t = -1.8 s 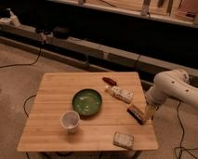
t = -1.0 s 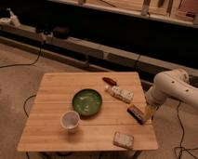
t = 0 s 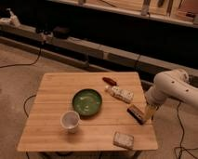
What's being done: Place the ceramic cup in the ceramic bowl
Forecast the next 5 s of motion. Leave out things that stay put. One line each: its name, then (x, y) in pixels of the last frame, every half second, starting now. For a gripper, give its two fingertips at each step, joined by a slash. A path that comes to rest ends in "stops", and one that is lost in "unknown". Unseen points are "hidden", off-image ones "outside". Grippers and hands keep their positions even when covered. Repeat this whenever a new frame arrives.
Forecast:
robot's right gripper: (145, 117)/(145, 97) (135, 116)/(131, 94) (121, 119)/(114, 98) (113, 121)/(103, 101) (113, 122)/(102, 102) (101, 120)/(90, 100) (93, 124)/(79, 105) (92, 128)/(78, 108) (91, 129)/(77, 109) (90, 131)/(76, 110) (87, 135)/(73, 116)

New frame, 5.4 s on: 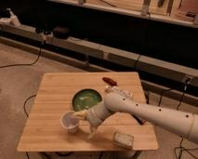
white cup: (71, 122) (71, 122) (74, 122) (76, 121) (85, 116) (100, 117) (108, 110) (106, 99) (103, 91) (96, 93) (94, 95)
robot's right gripper: (88, 137)/(73, 118) (85, 136)/(73, 122) (80, 131)/(77, 127) (80, 128)/(80, 126) (89, 124)/(89, 123) (105, 124)/(104, 123) (117, 118)/(117, 117) (115, 106)/(114, 104) (106, 99)/(105, 98) (101, 104)/(98, 98) (103, 108)/(94, 92)

